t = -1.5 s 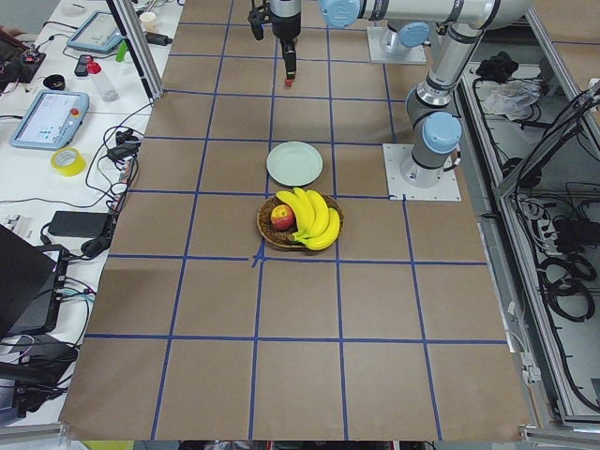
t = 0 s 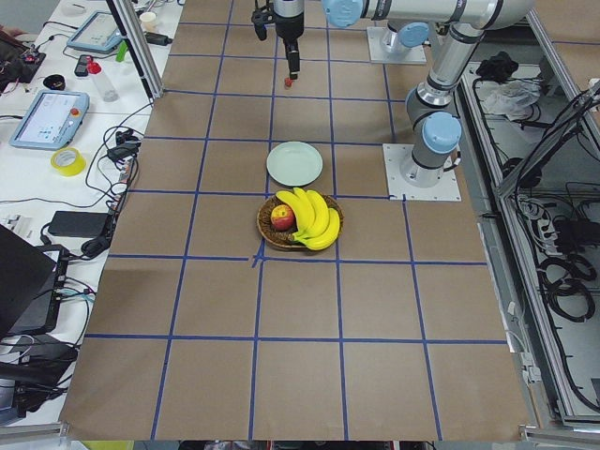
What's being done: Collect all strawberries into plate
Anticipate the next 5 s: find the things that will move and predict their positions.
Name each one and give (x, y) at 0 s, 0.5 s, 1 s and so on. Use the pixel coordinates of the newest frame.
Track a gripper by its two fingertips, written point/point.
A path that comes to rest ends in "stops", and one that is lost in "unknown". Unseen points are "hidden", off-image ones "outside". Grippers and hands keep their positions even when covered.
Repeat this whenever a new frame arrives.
robot's right gripper: outside outside outside (279, 10)/outside (278, 44)/(280, 30) (283, 75)/(286, 62) (286, 89)/(288, 77) (288, 90)/(290, 81) (289, 89)/(290, 83) (286, 87)/(287, 83) (284, 95)/(285, 90)

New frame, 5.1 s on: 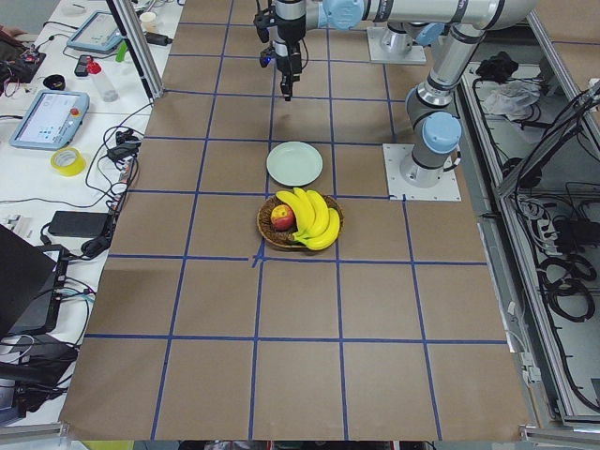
red strawberry: (287, 97) (293, 111) (297, 120) stops
robot's right gripper: (288, 103)/(290, 98) (298, 124)/(300, 119) (297, 121)/(301, 112) (288, 92)/(291, 77) (290, 73)/(291, 58) (291, 80)/(293, 68) (292, 81)/(293, 74) (289, 80)/(290, 75) (290, 102)/(293, 97) (296, 115)/(298, 110) (294, 99)/(298, 86)

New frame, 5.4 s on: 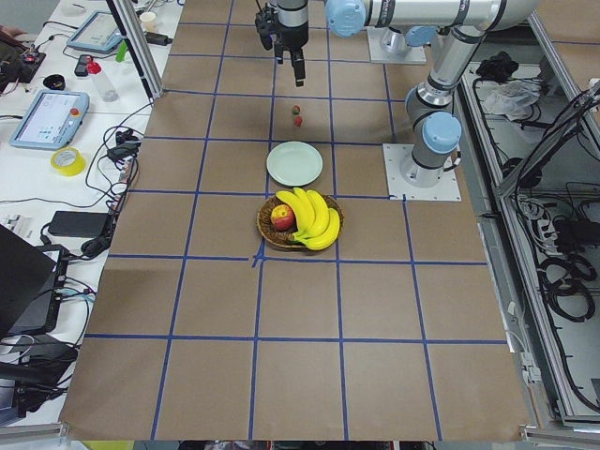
robot's right gripper: (281, 67)/(285, 54) (282, 42)/(285, 30) (290, 46)/(292, 35) (293, 50)/(295, 40) (290, 48)/(292, 38) (292, 49)/(294, 39) (293, 48)/(294, 43) (290, 47)/(291, 42) (283, 68)/(285, 64) (284, 102)/(287, 98) (290, 112)/(292, 107)

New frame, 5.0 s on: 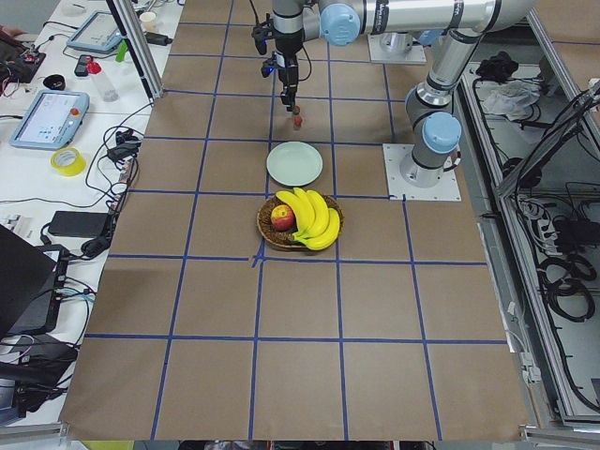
red strawberry: (290, 108) (278, 120) stops
robot's left gripper: (293, 92)/(288, 73) (292, 91)/(288, 72) (290, 89)/(286, 70) (292, 88)/(287, 68) (292, 87)/(289, 68) (294, 87)/(291, 68) (292, 97)/(292, 78) (298, 115)/(298, 96) (299, 125)/(299, 107) (301, 131)/(302, 113) (300, 132)/(301, 114)
robot's right gripper: (290, 112)/(292, 107) (290, 110)/(295, 101) (285, 74)/(290, 62) (283, 33)/(288, 19) outside outside stops

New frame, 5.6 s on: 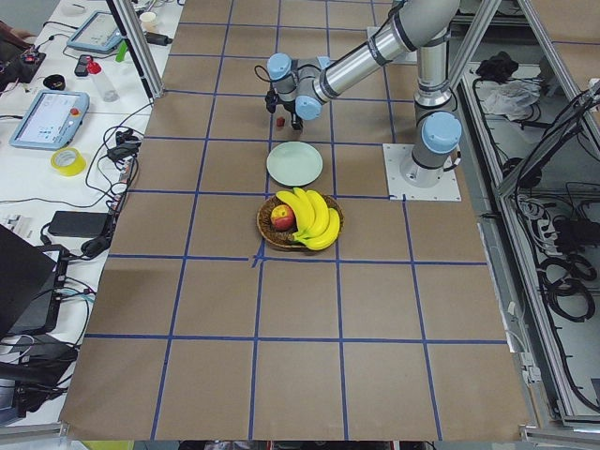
robot's left gripper: (300, 130)/(301, 118) (298, 126)/(298, 119) (286, 116)/(286, 108) (282, 140)/(283, 133) (288, 166)/(287, 158) (291, 171)/(291, 163) (286, 171)/(284, 152) (271, 149)/(269, 129) (266, 130)/(262, 111) (273, 125)/(265, 107) (284, 130)/(275, 114)

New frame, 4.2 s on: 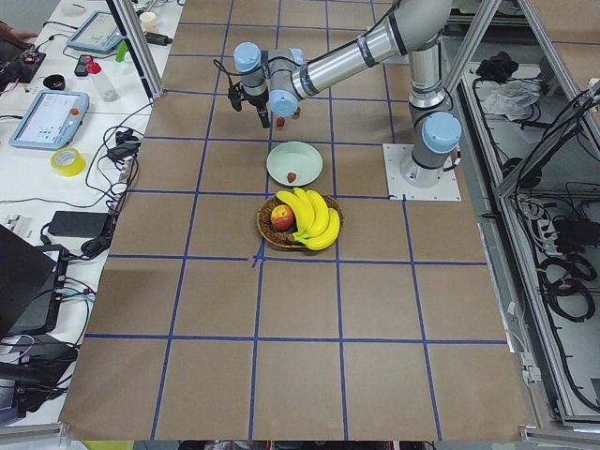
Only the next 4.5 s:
red strawberry: (280, 122) (280, 122) (280, 122) (280, 122) hidden hidden hidden hidden hidden (307, 157)
robot's left gripper: (267, 127)/(261, 108) (277, 127)/(268, 110) (286, 131)/(277, 115) (287, 129)/(280, 119) (279, 124)/(275, 118) (271, 128)/(269, 122) (283, 149)/(282, 142) (291, 161)/(290, 154) (291, 162)/(287, 145) (283, 135)/(277, 116)

